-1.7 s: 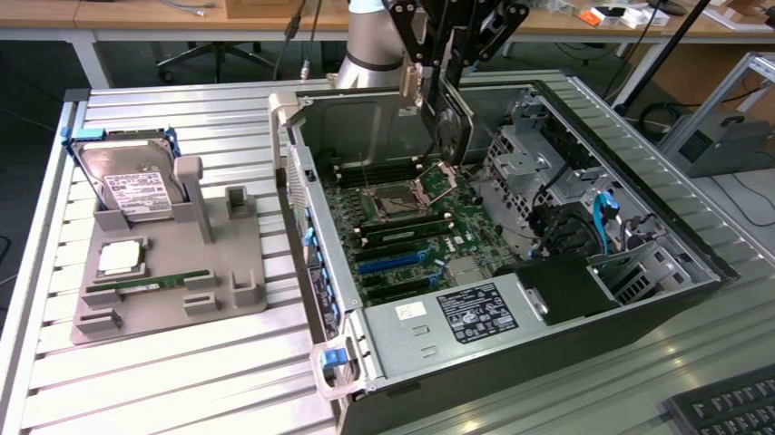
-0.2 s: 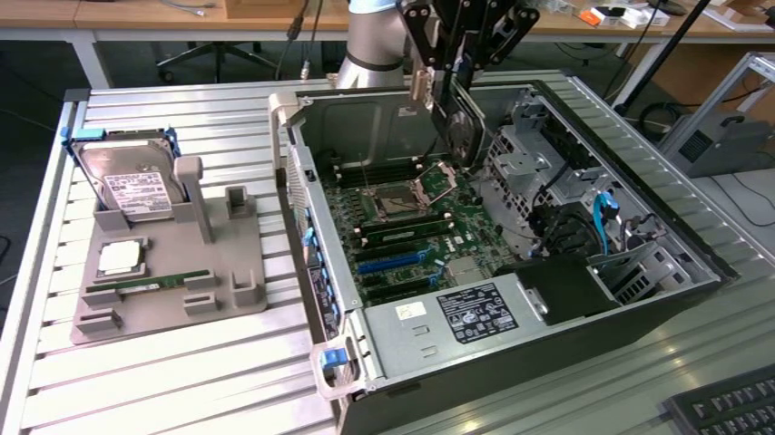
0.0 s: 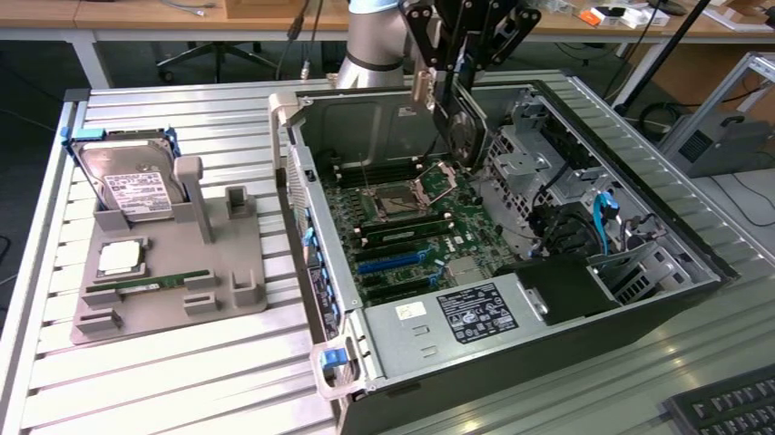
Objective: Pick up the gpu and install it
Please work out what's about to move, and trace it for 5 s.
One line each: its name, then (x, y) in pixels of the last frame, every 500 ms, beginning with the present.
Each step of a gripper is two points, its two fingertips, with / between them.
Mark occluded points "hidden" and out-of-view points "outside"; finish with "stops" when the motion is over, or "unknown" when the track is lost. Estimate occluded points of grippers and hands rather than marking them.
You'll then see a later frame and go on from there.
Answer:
graphics card with fan: (454, 117) (461, 119) (469, 121) (478, 124) (481, 125) (484, 126) (487, 126) (489, 127) (492, 128) stops
gripper: (457, 99)/(442, 99) (465, 101)/(450, 102) (477, 107)/(463, 107) (484, 110)/(470, 111) (486, 111)/(473, 112) (489, 112)/(475, 113) (491, 114)/(478, 114) (494, 115)/(480, 115) (497, 116)/(483, 117) stops

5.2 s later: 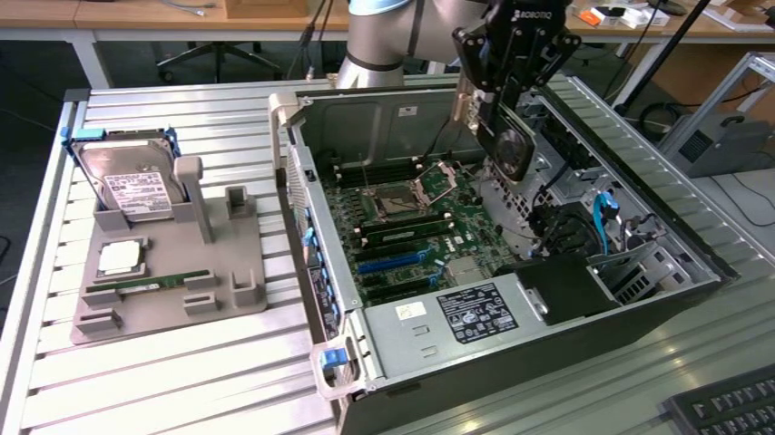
graphics card with fan: (498, 129) (499, 130) (501, 130) (502, 131) (504, 132) (507, 133) (510, 134) (512, 135) (512, 137) (505, 131) (498, 127)
gripper: (502, 118)/(489, 119) (504, 119)/(491, 120) (506, 120)/(492, 121) (507, 120)/(494, 121) (509, 121)/(496, 122) (513, 122)/(500, 123) (515, 123)/(502, 124) (518, 125)/(505, 126) (517, 128)/(504, 129) (513, 124)/(500, 125) (503, 114)/(490, 115)

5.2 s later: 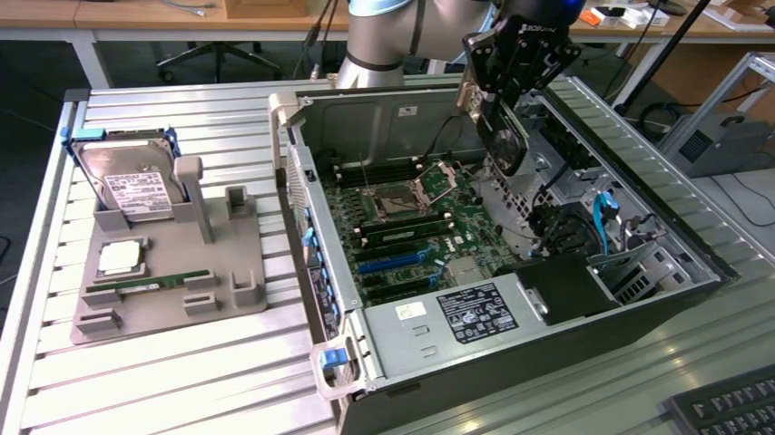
graphics card with fan: (495, 126) (495, 126) (493, 127) (490, 129) (489, 132) (488, 135) (487, 137) (486, 138) stops
gripper: (502, 113)/(489, 114) (502, 113)/(489, 114) (500, 115)/(488, 115) (497, 118)/(485, 118) (495, 121)/(483, 121) (494, 123)/(482, 123) (493, 125)/(481, 126) (492, 127)/(480, 127) stops

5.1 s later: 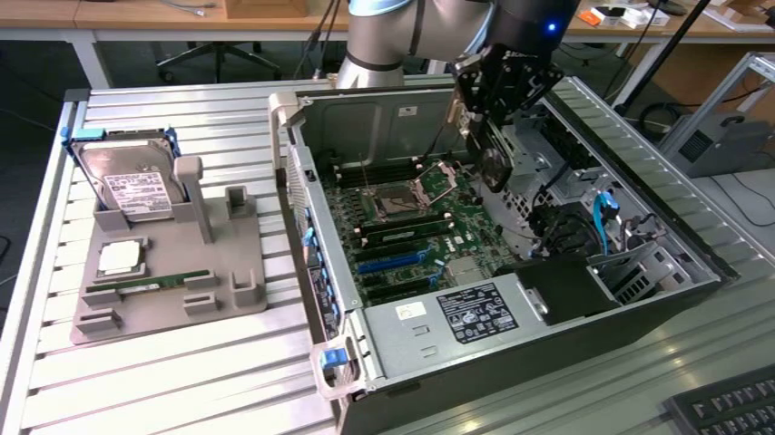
graphics card with fan: (483, 144) (482, 147) (480, 150) (479, 152) (478, 153) (477, 156) (477, 158) stops
gripper: (490, 132)/(477, 133) (488, 134)/(476, 135) (487, 137)/(475, 138) (486, 140)/(474, 141) (485, 142)/(473, 143) (484, 144)/(472, 145) (483, 145)/(471, 146) stops

